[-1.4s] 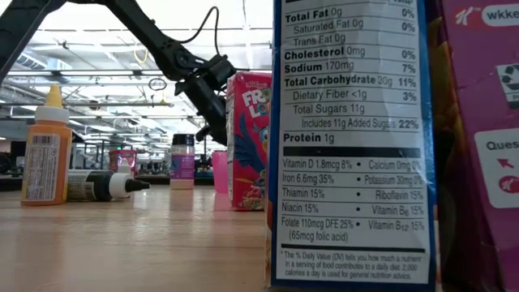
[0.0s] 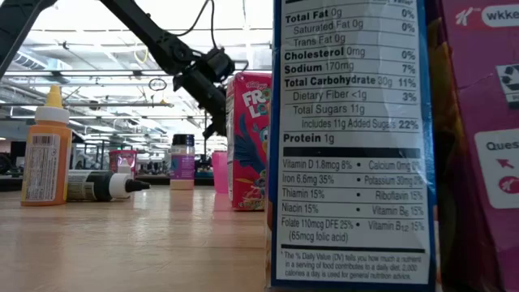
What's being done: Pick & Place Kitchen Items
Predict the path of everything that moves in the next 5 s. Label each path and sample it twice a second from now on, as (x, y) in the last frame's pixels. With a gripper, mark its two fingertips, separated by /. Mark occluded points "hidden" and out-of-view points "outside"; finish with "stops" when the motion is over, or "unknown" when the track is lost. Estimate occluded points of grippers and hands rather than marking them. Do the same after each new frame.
robot's left gripper: (251, 139)/(259, 133) (254, 108)/(261, 101) (259, 103)/(266, 95) stops
robot's right gripper: outside/(300, 8) (413, 23)/(414, 36) (453, 73)/(459, 78) (481, 145)/(490, 149) (495, 170)/(506, 172) (486, 173)/(497, 175) (483, 172)/(500, 176) (480, 198)/(502, 204) (493, 205)/(503, 208) (491, 198)/(497, 200) (440, 147)/(445, 151)

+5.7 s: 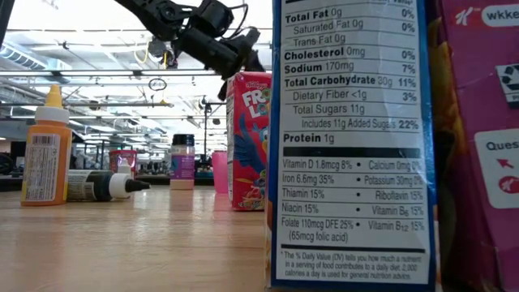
robot's left gripper: (271, 90)/(277, 81) (289, 48)/(290, 32) (293, 21)/(291, 4) (295, 16)/outside (293, 13)/(292, 9) (290, 14)/(290, 10) (276, 61)/(277, 58) (252, 97)/(254, 95) (243, 107)/(245, 105) (245, 119)/(248, 118) (244, 118)/(252, 115)
robot's right gripper: (336, 35)/(336, 41) (316, 15)/(316, 21) (293, 16)/(293, 21) (288, 16)/(288, 21) (288, 20)/(289, 25) (291, 24)/(292, 36) (295, 36)/(297, 48) (294, 36)/(297, 48) (293, 31)/(294, 43) stops

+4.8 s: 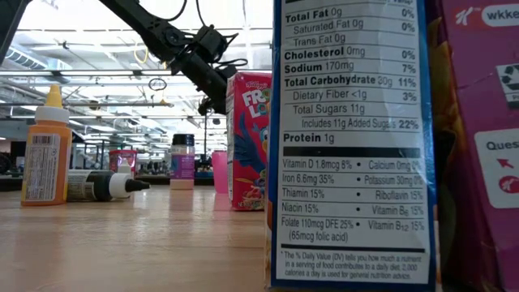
robot's right gripper: (292, 30)/(294, 42) (292, 30)/(294, 42) (333, 34)/(333, 49) (484, 33)/(482, 49) outside outside outside outside outside (467, 127)/(468, 132) (338, 22)/(339, 29)

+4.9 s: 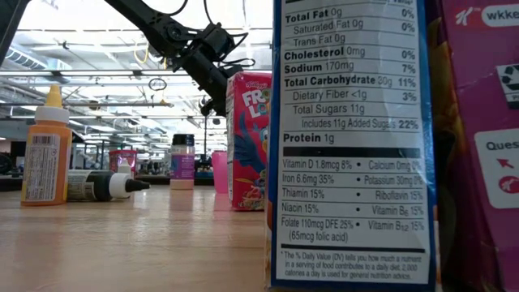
robot's left gripper: (248, 121)/(256, 118) (251, 120)/(258, 116) (285, 45)/(285, 32) (296, 12)/outside outside outside outside outside outside outside outside
robot's right gripper: (358, 43)/(359, 49) outside outside outside outside outside stops

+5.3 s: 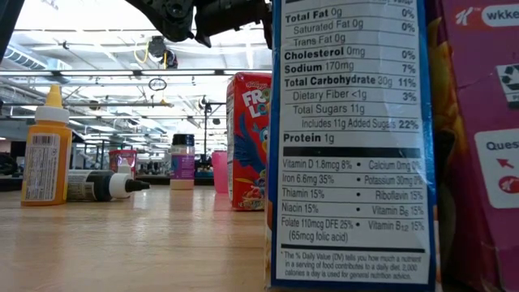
robot's left gripper: outside (296, 3)/(296, 0) (287, 43)/(287, 41) (258, 109)/(259, 108) (248, 118)/(249, 117) (243, 120)/(251, 116) (249, 117)/(258, 111) (211, 115)/(219, 108) (190, 123)/(201, 117) (177, 140)/(189, 136) (185, 150)/(194, 147)
robot's right gripper: outside outside/(302, 6) outside/(306, 17) stops

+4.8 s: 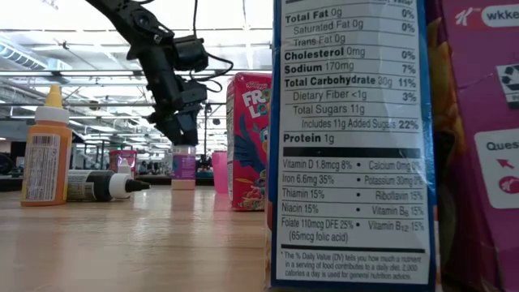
spice jar with purple label and black cap: (183, 161) (184, 161) (190, 110) (223, 39) (255, 24) (267, 28) (264, 31) (264, 30) (268, 28) (267, 29) (267, 35)
robot's left gripper: (184, 150)/(197, 146) (186, 150)/(193, 147) (195, 93)/(197, 87) (224, 21)/(223, 9) (250, 18)/(249, 1) (265, 22)/(265, 3) (268, 23)/(268, 4) (269, 20)/(269, 1) (272, 16)/outside (272, 17)/outside (270, 31)/(276, 1)
robot's right gripper: outside/(305, 15) outside/(305, 16) (301, 5)/(302, 21) (291, 7)/(291, 24) (290, 8)/(289, 25) (278, 17)/(277, 40) (269, 17)/(267, 41) (269, 8)/(266, 37) (263, 5)/(260, 33) (262, 12)/(260, 31) (262, 16)/(260, 35)

